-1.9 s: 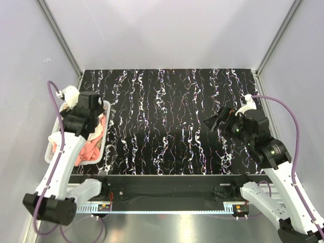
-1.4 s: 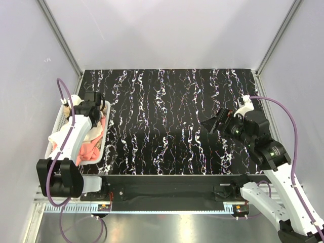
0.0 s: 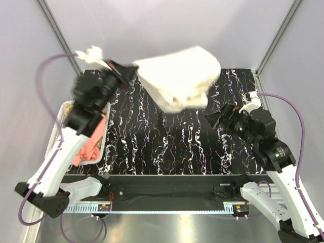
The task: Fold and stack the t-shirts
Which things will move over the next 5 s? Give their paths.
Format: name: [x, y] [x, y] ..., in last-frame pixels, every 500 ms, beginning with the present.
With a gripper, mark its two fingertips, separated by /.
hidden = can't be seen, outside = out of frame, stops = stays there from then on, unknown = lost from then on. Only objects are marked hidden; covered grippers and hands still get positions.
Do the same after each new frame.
cream t-shirt: [180, 78] [184, 117] [185, 126] [185, 126] [185, 126] [185, 125] [186, 123] [186, 122] [183, 123] [174, 131] [172, 133]
robot's left gripper: [138, 67]/[139, 67] [146, 133]/[156, 132] [148, 138]/[160, 138] [156, 133]/[156, 133] [152, 124]/[153, 124] [148, 132]/[159, 132] [152, 138]/[159, 138] [157, 135]/[157, 135] [159, 98]/[159, 98] [160, 108]/[160, 108] [157, 110]/[166, 112]
robot's right gripper: [205, 116]/[220, 120] [206, 123]/[220, 131] [210, 132]/[222, 142] [210, 130]/[221, 140] [204, 132]/[215, 141] [206, 144]/[214, 153] [209, 154]/[216, 163] [213, 151]/[213, 151] [238, 115]/[238, 115] [222, 123]/[222, 123] [223, 116]/[227, 119]

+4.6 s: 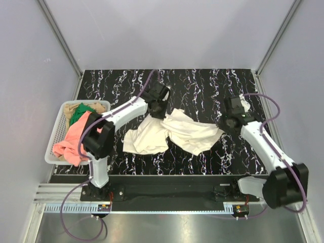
robot's left gripper: [162, 118]/[163, 119] [154, 112]/[163, 114] [149, 132]/[159, 133] [139, 137]/[151, 138] [139, 135]/[150, 136] [137, 137]/[148, 139] [137, 138]/[148, 139] [136, 139]/[147, 140] [133, 146]/[144, 146] [134, 150]/[143, 149] [137, 150]/[145, 148]
robot's right gripper: [219, 126]/[220, 127] [223, 117]/[226, 119] [211, 130]/[213, 133] [212, 116]/[215, 119] [219, 120]/[222, 122] [220, 127]/[225, 130] [220, 130]/[224, 133] [224, 129]/[224, 129] [227, 123]/[227, 123] [222, 134]/[222, 134] [221, 136]/[221, 136]

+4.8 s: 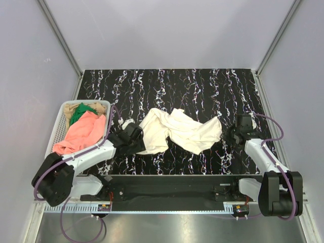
cream t-shirt: [172, 133] [172, 133] [172, 133] [172, 133] [173, 133] [174, 133] [174, 132] [176, 129] [182, 119] [173, 117] [184, 84]
robot's left gripper: [136, 150]/[144, 148] [140, 149]/[140, 148] [139, 143]/[139, 143] [138, 141]/[138, 141] [139, 137]/[139, 137] [137, 139]/[139, 138] [136, 143]/[140, 142] [139, 141]/[139, 141] [115, 76]/[115, 76] [104, 77]/[104, 77] [129, 33]/[129, 33]
robot's right gripper: [221, 136]/[221, 136] [221, 137]/[221, 137] [224, 134]/[229, 140] [222, 134]/[227, 140] [228, 135]/[228, 135] [229, 129]/[229, 129] [227, 131]/[227, 131] [228, 129]/[228, 129] [271, 82]/[271, 82] [277, 81]/[277, 81] [270, 30]/[270, 30]

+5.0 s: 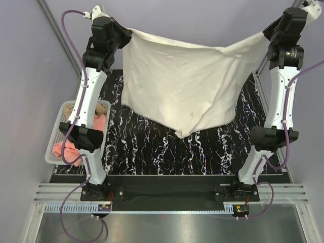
cream t-shirt: [185, 81] [202, 75] [195, 111] [199, 94] [208, 72] [192, 105] [192, 121] [193, 120] [194, 117] stops
robot's left gripper: [130, 31]/[130, 31] [106, 44]/[106, 44] [116, 67]/[116, 67] [135, 32]/[135, 32] [131, 55]/[131, 55] [138, 129]/[138, 129] [135, 137]/[135, 137] [132, 131]/[132, 131] [134, 125]/[134, 125] [132, 124]/[132, 124] [131, 125]/[133, 123]
robot's right gripper: [272, 26]/[272, 26] [321, 41]/[321, 41] [293, 69]/[293, 69] [272, 30]/[272, 30] [290, 52]/[290, 52] [253, 127]/[253, 127] [247, 138]/[247, 138] [249, 134]/[249, 134] [249, 121]/[249, 121] [248, 113]/[248, 113] [246, 112]/[246, 112]

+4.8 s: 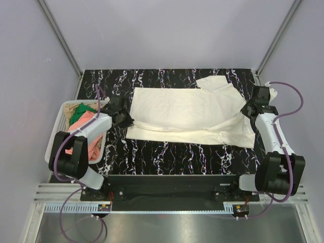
robot's left gripper: [132, 124]/[132, 124] [131, 121]/[135, 119] [130, 126]/[135, 124] [128, 128]/[132, 127] [131, 129]/[134, 128] [131, 130]/[133, 129] [132, 129]/[132, 129] [132, 117]/[132, 117] [131, 120]/[131, 120] [130, 119]/[130, 119] [128, 118]/[128, 118]
robot's right gripper: [246, 112]/[246, 112] [245, 110]/[245, 110] [242, 110]/[242, 110] [241, 108]/[241, 108] [241, 107]/[241, 107] [241, 107]/[241, 107] [242, 107]/[242, 107] [241, 103]/[241, 103] [240, 103]/[240, 103] [236, 101]/[236, 101] [239, 102]/[239, 102]

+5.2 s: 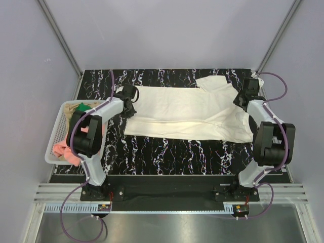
robot's left gripper: [129, 117]/[129, 117] [127, 109]/[130, 108] [144, 123]/[146, 122] [140, 120]/[143, 119] [138, 115]/[141, 114] [136, 113]/[140, 113] [142, 122]/[149, 121] [136, 134]/[142, 133] [134, 133]/[140, 133] stops
robot's right gripper: [238, 103]/[238, 103] [233, 95]/[238, 99] [221, 111]/[228, 117] [217, 115]/[223, 122] [216, 116]/[223, 123] [216, 116]/[222, 122] [217, 118]/[222, 124] [218, 119]/[218, 119] [207, 105]/[207, 105] [197, 104]/[197, 104] [194, 104]/[194, 104]

